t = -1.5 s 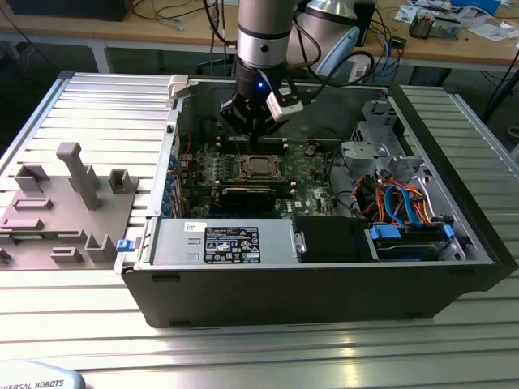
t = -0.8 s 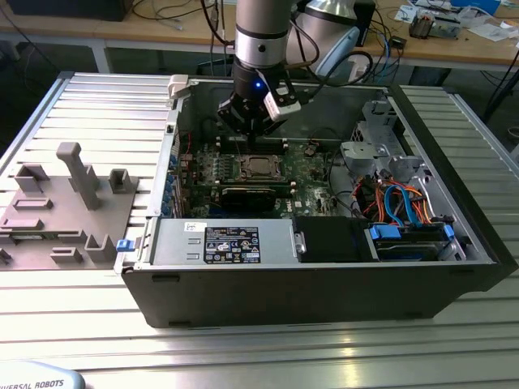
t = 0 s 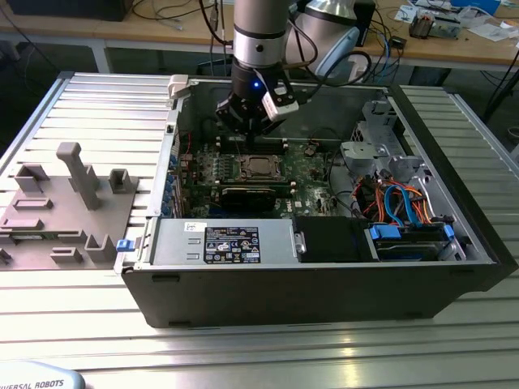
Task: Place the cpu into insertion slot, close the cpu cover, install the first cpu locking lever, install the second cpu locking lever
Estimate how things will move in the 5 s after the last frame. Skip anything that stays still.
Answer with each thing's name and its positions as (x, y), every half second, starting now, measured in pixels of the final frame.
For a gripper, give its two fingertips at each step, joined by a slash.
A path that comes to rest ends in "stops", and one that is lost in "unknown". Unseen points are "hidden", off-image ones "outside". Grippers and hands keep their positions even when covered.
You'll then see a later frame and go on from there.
gripper: (249, 149)/(249, 149) (247, 149)/(247, 149) (243, 149)/(243, 149) (240, 149)/(240, 149) (238, 149)/(238, 149) (237, 149)/(237, 149) (236, 149)/(236, 149) (235, 149)/(235, 149) (234, 149)/(234, 149) stops

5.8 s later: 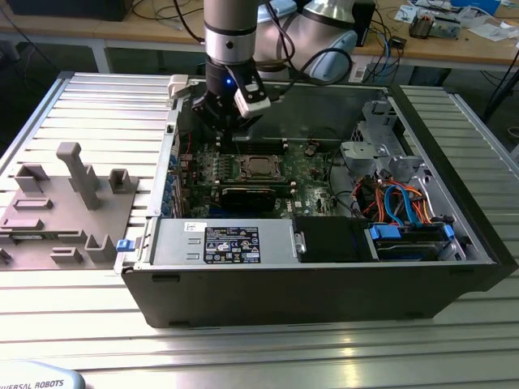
gripper: (228, 146)/(228, 146) (226, 144)/(225, 144) (225, 140)/(225, 140) (225, 138)/(225, 138) (225, 137)/(225, 137) (225, 137)/(225, 137) (226, 137)/(226, 137) (229, 137)/(229, 137) (232, 137)/(232, 137) stops

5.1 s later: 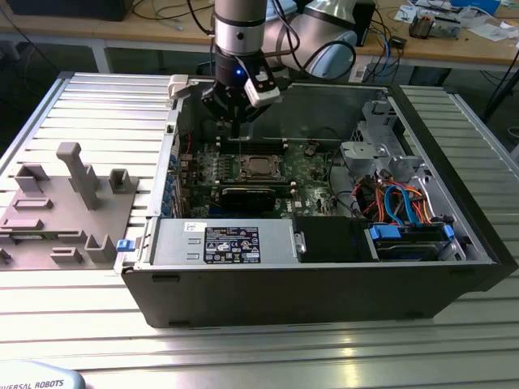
metal cpu locking lever: (240, 146) (241, 145) (247, 146) (256, 148) stops

